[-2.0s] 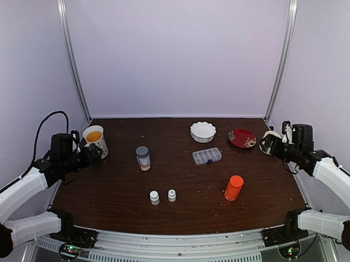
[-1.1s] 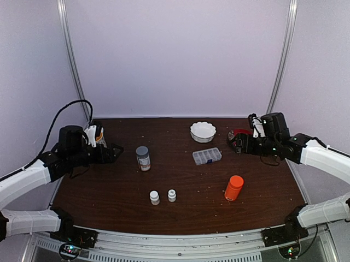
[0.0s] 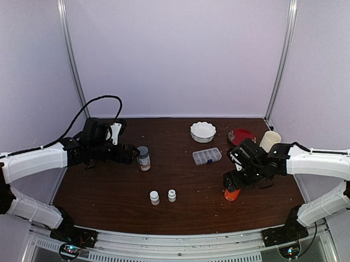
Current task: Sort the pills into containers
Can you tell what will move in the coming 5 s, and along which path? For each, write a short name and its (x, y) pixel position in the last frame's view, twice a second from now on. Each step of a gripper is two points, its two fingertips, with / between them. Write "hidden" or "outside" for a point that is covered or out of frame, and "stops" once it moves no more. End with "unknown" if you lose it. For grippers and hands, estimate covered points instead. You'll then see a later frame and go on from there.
orange pill bottle: (234, 188) (237, 187) (241, 182) (246, 177) (250, 173) stops
small white pill bottle: (172, 195) (172, 195) (172, 195) (172, 195) (172, 195) hidden hidden hidden hidden (230, 177) (230, 177)
robot's left gripper: (122, 148)/(139, 153) (121, 150)/(139, 155) (120, 150)/(138, 155) (119, 149)/(137, 154) (124, 164)/(139, 171) (123, 165)/(139, 173) (122, 166)/(138, 174) (122, 167)/(138, 175) (127, 173)/(142, 181) (135, 178)/(149, 187) (144, 181)/(158, 193)
robot's right gripper: (224, 185)/(242, 178) (231, 183)/(243, 178) (244, 168)/(258, 165) (233, 158)/(253, 151) (186, 184)/(201, 170) (169, 196)/(181, 185) (167, 194)/(175, 187) (173, 191)/(177, 188) (207, 183)/(212, 180) (229, 174)/(234, 172) (224, 165)/(236, 161)

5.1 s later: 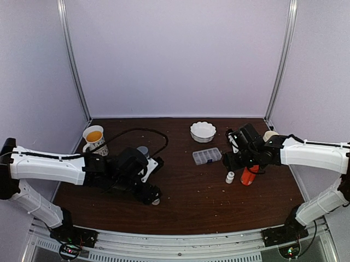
small white pill bottle: (155, 198) hidden hidden (132, 182) (132, 182) (132, 182) hidden hidden hidden hidden hidden
clear plastic pill organizer: (207, 156) (207, 156) (207, 156) (207, 156) (207, 156) (205, 157) (201, 169) (196, 187) (192, 203) stops
robot's left gripper: (147, 183)/(161, 195) (150, 191)/(159, 199) (137, 184)/(143, 187) (125, 177)/(141, 184) (117, 162)/(135, 168) (109, 153)/(127, 158) (116, 156)/(133, 162) (148, 159)/(162, 169) (172, 187)/(189, 201) (177, 195)/(194, 208) (177, 200)/(194, 215)
robot's right gripper: (224, 162)/(237, 158) (225, 160)/(237, 156) (224, 160)/(236, 157) (213, 159)/(231, 154) (210, 144)/(228, 143) (205, 148)/(220, 147) (194, 167)/(206, 163) (198, 176)/(209, 168) (212, 163)/(225, 157) (216, 152)/(231, 149) (220, 153)/(234, 151)

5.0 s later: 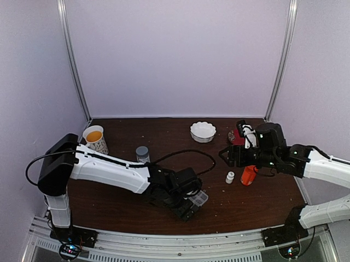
clear plastic pill organizer: (192, 204) (192, 203) (190, 181) (192, 164) (193, 162) (193, 162) (191, 160) (189, 158) (183, 157) (189, 161) (192, 164)
robot's left gripper: (176, 200)/(193, 215) (176, 203)/(190, 215) (174, 196)/(187, 205) (182, 172)/(193, 176) (183, 172)/(194, 177) (181, 172)/(192, 179) (177, 167)/(190, 178) (172, 164)/(187, 175) (165, 163)/(180, 174) (176, 171)/(191, 181) (177, 171)/(191, 181)
robot's right gripper: (220, 153)/(235, 152) (220, 156)/(235, 156) (219, 158)/(232, 159) (204, 163)/(213, 166) (193, 168)/(201, 170) (194, 168)/(197, 169) (194, 169)/(197, 170) (192, 168)/(195, 169) (190, 166)/(198, 169) (192, 165)/(203, 169) (196, 169)/(200, 170)

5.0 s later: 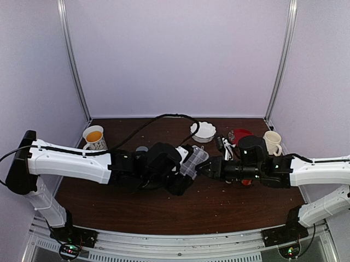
robot's right gripper: (196, 169)/(200, 170) (194, 172)/(197, 173) (193, 174)/(198, 176) (187, 171)/(198, 175) (189, 173)/(195, 176) (193, 174)/(200, 177) (193, 164)/(201, 168) (198, 166)/(201, 168) (199, 169)/(199, 169) stops

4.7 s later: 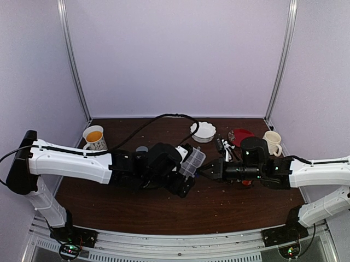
robot's left gripper: (173, 169)/(194, 182) (175, 171)/(193, 183) (178, 173)/(192, 183) (177, 176)/(189, 184) (185, 178)/(194, 185) (185, 179)/(194, 185) (184, 176)/(193, 182) (181, 173)/(191, 179) (181, 173)/(191, 179) (180, 173)/(191, 179) (178, 175)/(189, 181)
robot's right gripper: (197, 171)/(198, 171) (197, 172)/(197, 172) (197, 172)/(198, 172) (197, 166)/(203, 169) (204, 163)/(211, 167) (206, 163)/(213, 166) (209, 162)/(216, 165) (198, 168)/(202, 171) (193, 167)/(197, 169) stops

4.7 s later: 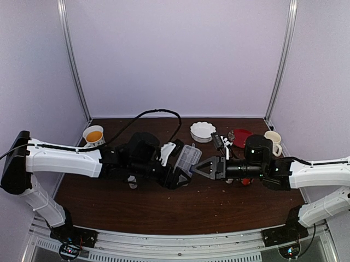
clear plastic pill organizer: (186, 164) (191, 167) (195, 171) (199, 172) (199, 165) (197, 164) (196, 164) (197, 171) (191, 184) (192, 189) (193, 191)
robot's left gripper: (179, 174)/(190, 180) (177, 174)/(188, 181) (177, 175)/(189, 182) (167, 168)/(185, 177) (168, 165)/(186, 177) (174, 158)/(190, 170) (181, 162)/(187, 167) (181, 165)/(183, 166) (174, 177)/(176, 178) (177, 184)/(179, 185) (174, 184)/(180, 186)
robot's right gripper: (192, 168)/(195, 169) (192, 170)/(194, 170) (193, 170)/(193, 171) (194, 166)/(194, 166) (196, 157)/(197, 157) (196, 157)/(197, 158) (196, 157)/(196, 158) (197, 159)/(202, 163) (200, 176)/(207, 178) (199, 192)/(199, 192) (202, 197)/(202, 197)

